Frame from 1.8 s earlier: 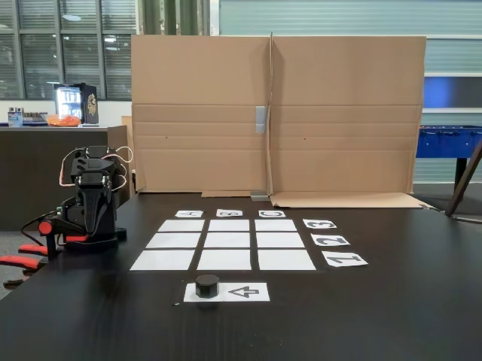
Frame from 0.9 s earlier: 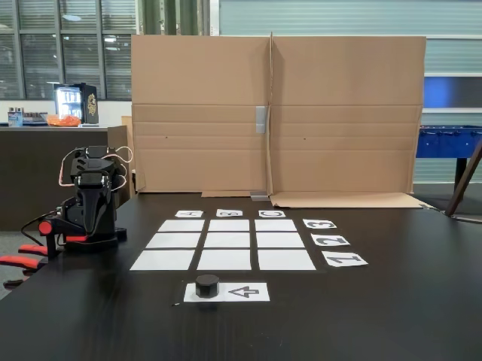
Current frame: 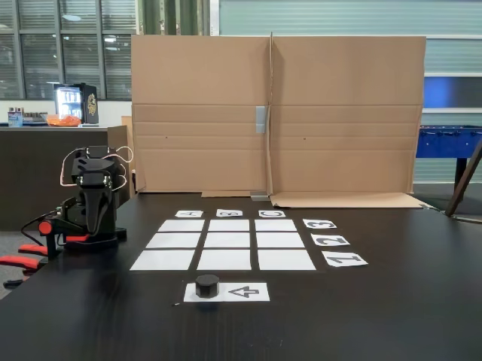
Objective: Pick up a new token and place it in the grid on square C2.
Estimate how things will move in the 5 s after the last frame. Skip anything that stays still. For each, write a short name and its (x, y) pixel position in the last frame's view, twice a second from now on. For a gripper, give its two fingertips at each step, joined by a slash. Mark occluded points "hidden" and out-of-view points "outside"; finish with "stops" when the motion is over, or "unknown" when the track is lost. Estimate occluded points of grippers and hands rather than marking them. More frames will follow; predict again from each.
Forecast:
gripper: (91, 237)/(90, 236) (99, 220)/(99, 208) (100, 193)/(99, 175) (104, 197)/(103, 184) (122, 226)/(128, 227) (137, 247)/(148, 254) (162, 263)/(183, 273) (182, 274)/(208, 286) (195, 276)/(225, 288) (197, 280)/(226, 293) (200, 285)/(211, 289)

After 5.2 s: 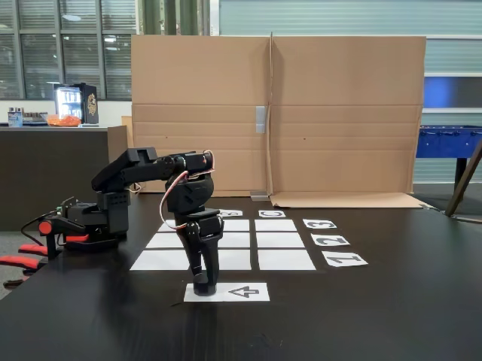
black cylindrical token: (205, 285) (199, 286) (215, 254) (241, 220) (253, 207) (261, 201) (265, 207) (268, 218) (270, 227) (271, 228) (269, 233)
gripper: (201, 285)/(210, 288) (196, 284)/(205, 287) (210, 256)/(220, 256) (238, 221)/(249, 217) (251, 206)/(264, 202) (256, 201)/(268, 198) (259, 212)/(272, 209) (263, 223)/(275, 221) (264, 228)/(277, 226) (264, 229)/(277, 227) (264, 227)/(296, 222)

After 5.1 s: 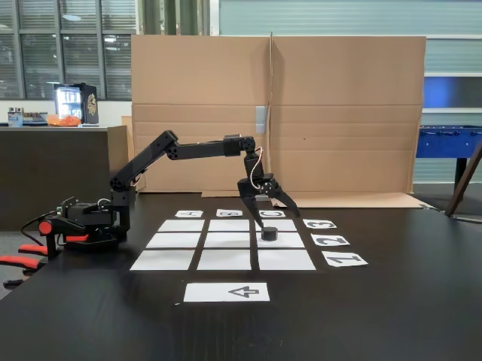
gripper: (264, 226)/(298, 221) (261, 205)/(303, 194) (246, 173)/(284, 145) (178, 144)/(196, 97) (97, 161)/(97, 151) (86, 203)/(86, 203) (89, 228)/(89, 228) (93, 237)/(93, 237) (89, 235)/(89, 235) stops

